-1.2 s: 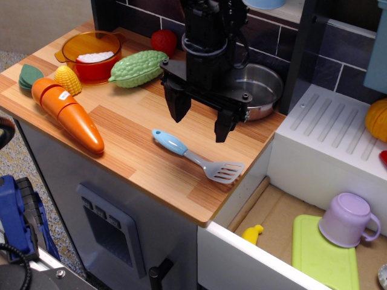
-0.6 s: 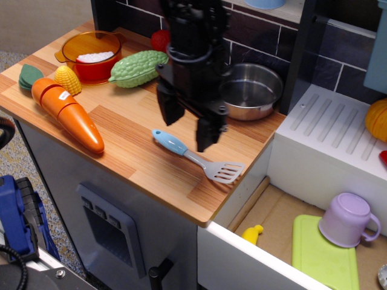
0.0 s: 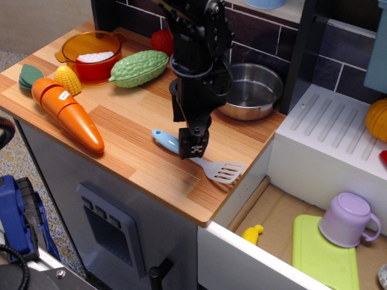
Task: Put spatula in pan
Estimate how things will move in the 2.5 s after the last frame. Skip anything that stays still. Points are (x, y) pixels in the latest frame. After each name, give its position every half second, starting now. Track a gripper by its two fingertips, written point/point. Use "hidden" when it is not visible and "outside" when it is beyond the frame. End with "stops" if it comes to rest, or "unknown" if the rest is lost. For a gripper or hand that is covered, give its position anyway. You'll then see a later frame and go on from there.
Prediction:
gray spatula with blue handle: (200, 159) (200, 159) (200, 153) (198, 139) (201, 121) (218, 83)
black robot gripper: (180, 121)/(190, 158) (172, 127)/(173, 161) (171, 136)/(171, 162) (170, 140)/(171, 154) (174, 121)/(175, 134) (191, 82)/(191, 95)

